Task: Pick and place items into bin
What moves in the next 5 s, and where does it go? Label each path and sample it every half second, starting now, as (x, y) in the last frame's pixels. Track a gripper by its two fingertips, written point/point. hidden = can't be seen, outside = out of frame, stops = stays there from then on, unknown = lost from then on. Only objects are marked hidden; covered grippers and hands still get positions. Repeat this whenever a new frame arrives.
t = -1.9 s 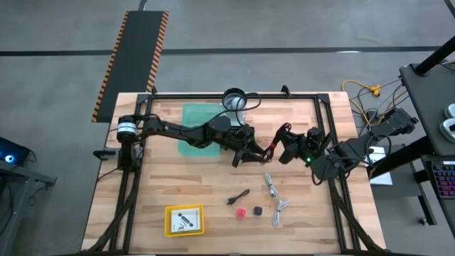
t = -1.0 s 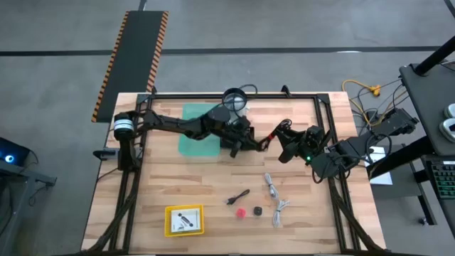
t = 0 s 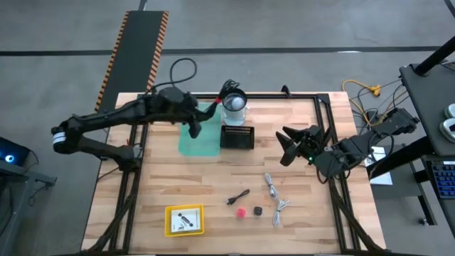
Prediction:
black cable with red tie: (219, 99) (202, 111) (199, 125) (200, 136) stops
white bundled cable: (271, 186) (271, 186) (271, 186) (271, 186) (271, 186) (271, 186) (271, 186) (272, 187) (273, 187) (266, 174) (255, 150)
robot's left gripper: (208, 115)/(208, 115) (195, 125)/(195, 125) (195, 135)/(195, 135) (210, 131)/(213, 132) (224, 126)/(223, 130) (224, 130)/(223, 133) stops
robot's right gripper: (276, 132)/(282, 127) (288, 120)/(294, 115) (291, 116)/(297, 111) (291, 116)/(297, 111) (283, 129)/(287, 124) (270, 172)/(275, 167) (268, 190)/(275, 185) (268, 190)/(276, 186) (273, 191)/(274, 190) (267, 180)/(267, 180) (255, 144)/(255, 144)

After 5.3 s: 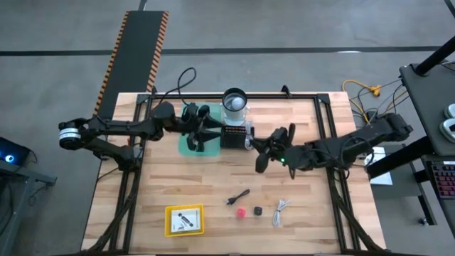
white bundled cable: (249, 136) (239, 130) (238, 128) (238, 128) (235, 129) (223, 133) hidden hidden hidden (210, 133) (210, 133)
robot's left gripper: (224, 125)/(221, 132) (235, 119)/(233, 128) (242, 120)/(240, 129) (243, 122)/(243, 123) (241, 124)/(241, 125) (230, 130)/(230, 131) (204, 121)/(205, 122) (199, 125)/(202, 126) (201, 124)/(206, 129) (205, 122)/(211, 128) (206, 122)/(211, 127)
robot's right gripper: (250, 140)/(250, 140) (240, 136)/(240, 136) (239, 132)/(239, 132) (239, 132)/(239, 132) (235, 141)/(237, 138) (235, 152)/(239, 146) (237, 152)/(241, 147) (237, 152)/(241, 147) (237, 154)/(241, 148) (254, 188)/(260, 186) (285, 203)/(292, 202)

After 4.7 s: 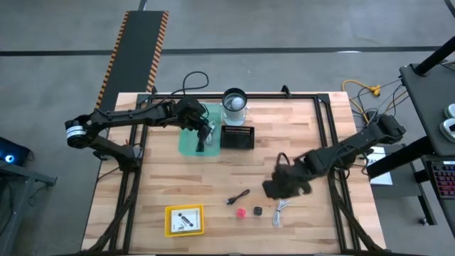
white bundled cable: (279, 213) (279, 213) (279, 213) (281, 213) (268, 174) (264, 137) (262, 135) (259, 132) (258, 127) stops
robot's left gripper: (206, 122)/(211, 127) (206, 122)/(211, 127) (206, 122)/(211, 127) (206, 122)/(211, 127) (221, 128)/(222, 134) (236, 137)/(232, 142) (245, 136)/(241, 142) (249, 128)/(245, 137) (249, 126)/(247, 135) (249, 126)/(247, 135) (249, 131)/(247, 136)
robot's right gripper: (274, 200)/(281, 199) (283, 202)/(289, 201) (277, 211)/(284, 210) (280, 211)/(281, 210) (262, 176)/(263, 175) (259, 137)/(260, 136) (257, 135)/(258, 134) (255, 130)/(255, 130) (254, 123)/(254, 123) (252, 125)/(253, 124) (250, 129)/(251, 129)

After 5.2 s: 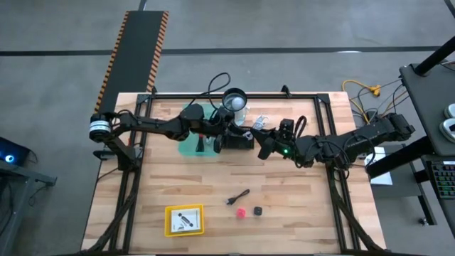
white bundled cable: (255, 127) (251, 123) (247, 118) (222, 118) (209, 119) (203, 118) (200, 116) stops
robot's left gripper: (248, 132)/(247, 136) (248, 134)/(248, 135) (243, 126)/(243, 126) (215, 123)/(215, 123) (192, 116)/(192, 116) (194, 116)/(194, 117) (194, 108)/(195, 112) (200, 108)/(203, 117) stops
robot's right gripper: (250, 129)/(251, 129) (250, 131)/(250, 130) (246, 138)/(249, 134) (245, 147)/(249, 143) (245, 147)/(249, 143) (245, 147)/(249, 143) (245, 148)/(249, 143) (244, 153)/(248, 147) (242, 190)/(241, 182) (247, 200)/(245, 191) (244, 200)/(241, 191)

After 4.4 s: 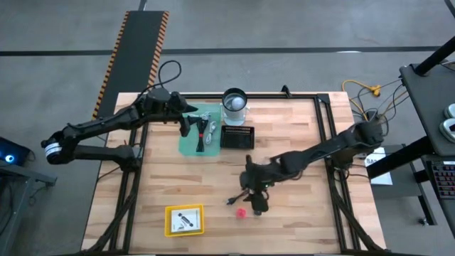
small black cable: (238, 197) (238, 197) (238, 197) (238, 188) (228, 154) (225, 137) (228, 134) (230, 129) (231, 127) (223, 126) (212, 124)
robot's left gripper: (198, 109)/(201, 117) (198, 110)/(201, 117) (198, 110)/(201, 117) (198, 110)/(201, 117) (205, 114)/(206, 122) (218, 119)/(215, 129) (227, 122)/(221, 130) (233, 122)/(229, 130) (234, 125)/(232, 129) (233, 126)/(233, 126) (223, 126)/(223, 127)
robot's right gripper: (243, 200)/(242, 191) (245, 200)/(242, 191) (245, 199)/(242, 191) (250, 192)/(250, 192) (233, 163)/(233, 163) (229, 143)/(229, 143) (228, 139)/(228, 139) (230, 133)/(230, 133) (230, 134)/(230, 134) (227, 141)/(229, 138) (227, 150)/(231, 142)

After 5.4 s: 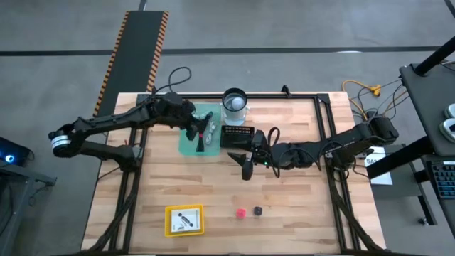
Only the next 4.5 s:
small black cable: (204, 122) (200, 129) (201, 135) stops
robot's left gripper: (204, 123)/(204, 123) (196, 130)/(197, 131) (194, 126)/(200, 131) stops
robot's right gripper: (228, 153)/(232, 144) (228, 152)/(232, 144) (228, 174)/(228, 165) (254, 209)/(254, 200) (259, 220)/(259, 205) (258, 219)/(260, 207) (255, 217)/(257, 206) (255, 214)/(256, 207) (249, 202)/(251, 196) (237, 165)/(239, 160)

